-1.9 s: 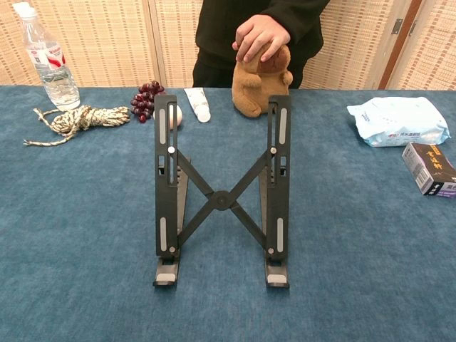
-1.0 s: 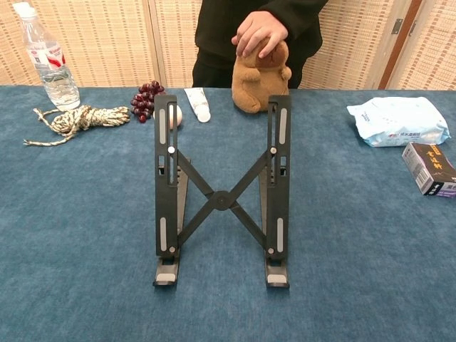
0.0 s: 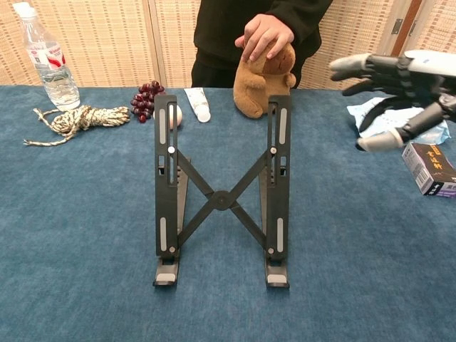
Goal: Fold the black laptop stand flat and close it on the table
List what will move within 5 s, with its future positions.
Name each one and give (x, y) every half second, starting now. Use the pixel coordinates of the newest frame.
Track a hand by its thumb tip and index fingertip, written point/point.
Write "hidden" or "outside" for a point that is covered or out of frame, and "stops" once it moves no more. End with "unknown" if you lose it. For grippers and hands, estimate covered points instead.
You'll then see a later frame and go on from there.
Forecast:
black laptop stand: (222, 192) (222, 192) (222, 192) (220, 193) (218, 193) (224, 195) (218, 202) (212, 210) (212, 209) (214, 213) (214, 213)
right robot hand: (357, 145)/(330, 66) (302, 135)/(282, 65) (279, 134)/(261, 67) (258, 137)/(239, 70) (256, 147)/(229, 71) (282, 166)/(241, 72) (284, 191)/(231, 81) (281, 216)/(217, 91) (284, 217)/(217, 87) (292, 220)/(217, 86) (302, 221)/(226, 92)

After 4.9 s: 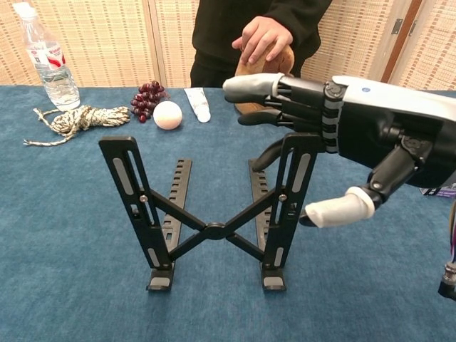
right robot hand: (301, 219)/(224, 87) (304, 230)/(233, 112) (301, 251)/(239, 147) (299, 266)/(241, 171) (299, 276)/(243, 184) (300, 280)/(244, 189) (310, 270)/(254, 181) (335, 238)/(288, 146) (378, 187)/(354, 125) (402, 184)/(384, 143) (424, 238)/(402, 197)
human hand: (233, 46)/(242, 62) (238, 36)/(244, 53) (279, 28)/(284, 43) (289, 48)/(294, 58) (256, 46)/(262, 58) (240, 49)/(245, 59) (230, 52)/(234, 60) (227, 54)/(232, 61) stops

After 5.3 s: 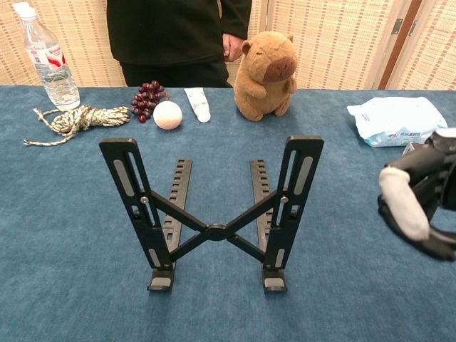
black laptop stand: (215, 214) (215, 214) (215, 214) (215, 213) (215, 206) (217, 201) (218, 218) stops
right robot hand: (445, 279)/(422, 237) (438, 341)/(321, 278) (445, 341)/(271, 259) (443, 337)/(262, 221) (428, 308)/(266, 190) (403, 267)/(271, 168) (408, 268)/(276, 164) (394, 248)/(288, 143) (373, 200)/(306, 102) (356, 170)/(306, 79) (328, 172)/(283, 87)
left robot hand: outside outside outside outside outside outside outside outside (49, 168)/(82, 60) (118, 173)/(161, 72) (152, 192)/(206, 102)

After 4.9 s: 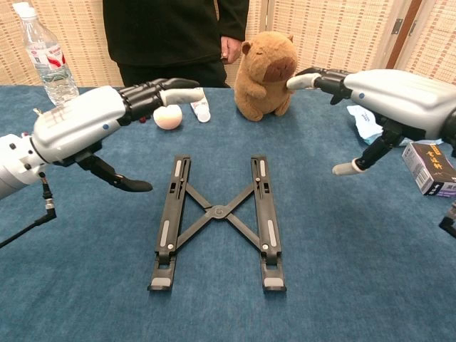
right robot hand: (333, 170)/(287, 85) (313, 181)/(267, 99) (298, 194)/(252, 115) (283, 203)/(232, 128) (285, 208)/(235, 137) (285, 211)/(237, 140) (284, 209)/(237, 140) (281, 212)/(234, 143) (281, 212)/(234, 144) (274, 212)/(226, 144) (264, 213)/(216, 144)
left robot hand: (152, 187)/(203, 94) (152, 208)/(212, 129) (144, 219)/(207, 145) (147, 225)/(211, 151) (147, 232)/(212, 161) (147, 235)/(211, 164) (151, 234)/(214, 162) (156, 237)/(219, 165) (158, 239)/(221, 167) (163, 240)/(226, 166) (170, 237)/(232, 162)

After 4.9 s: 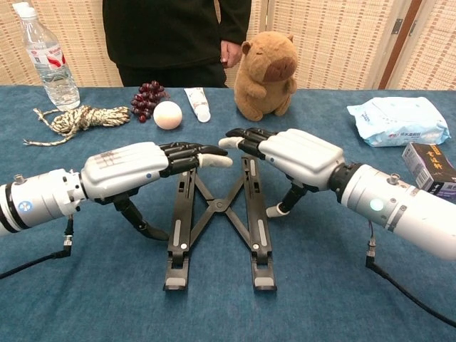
black laptop stand: (219, 221) (216, 221) (213, 224) (212, 228) stops
right robot hand: (266, 213)/(219, 144) (255, 212)/(207, 143) (245, 213)/(198, 142) (244, 213)/(197, 142) (263, 207)/(214, 135) (286, 202)/(225, 130) (293, 197)/(232, 124) (292, 194)/(230, 121) (287, 195)/(219, 125) (283, 206)/(202, 153) (280, 208)/(193, 174)
left robot hand: (169, 237)/(232, 162) (172, 238)/(236, 162) (181, 242)/(246, 161) (183, 242)/(246, 160) (167, 224)/(220, 140) (143, 196)/(184, 116) (128, 183)/(167, 108) (107, 173)/(139, 101) (71, 165)/(95, 96) (49, 165)/(67, 98) (46, 166)/(60, 101)
human hand: (224, 61)/(228, 68) (224, 61)/(228, 68) (224, 61)/(228, 67) (225, 61)/(228, 67) (225, 61)/(228, 67) (224, 61)/(227, 68) (224, 61)/(228, 68) (224, 61)/(228, 68) (218, 57)/(223, 66) (199, 41)/(205, 56) (228, 52)/(232, 61)

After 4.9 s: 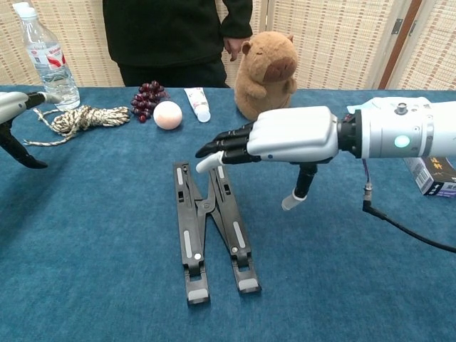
right robot hand: (283, 207)/(197, 169) (266, 215)/(177, 192) (257, 221)/(167, 209) (249, 221)/(160, 214) (247, 220)/(159, 217) (245, 220)/(157, 220) (245, 223)/(156, 224) (245, 224)/(156, 223) (245, 224)/(158, 222) (245, 223)/(162, 222) (243, 222)/(165, 221)
left robot hand: (47, 166)/(61, 100) (44, 165)/(56, 102) (42, 168)/(56, 105) (41, 172)/(55, 110) (41, 174)/(54, 112) (41, 175)/(54, 113) (40, 175)/(53, 113) stops
human hand: (229, 52)/(232, 61) (225, 53)/(229, 63) (224, 55)/(228, 64) (223, 56)/(227, 66) (222, 59)/(225, 69) (220, 62)/(224, 72) (219, 64)/(223, 76) stops

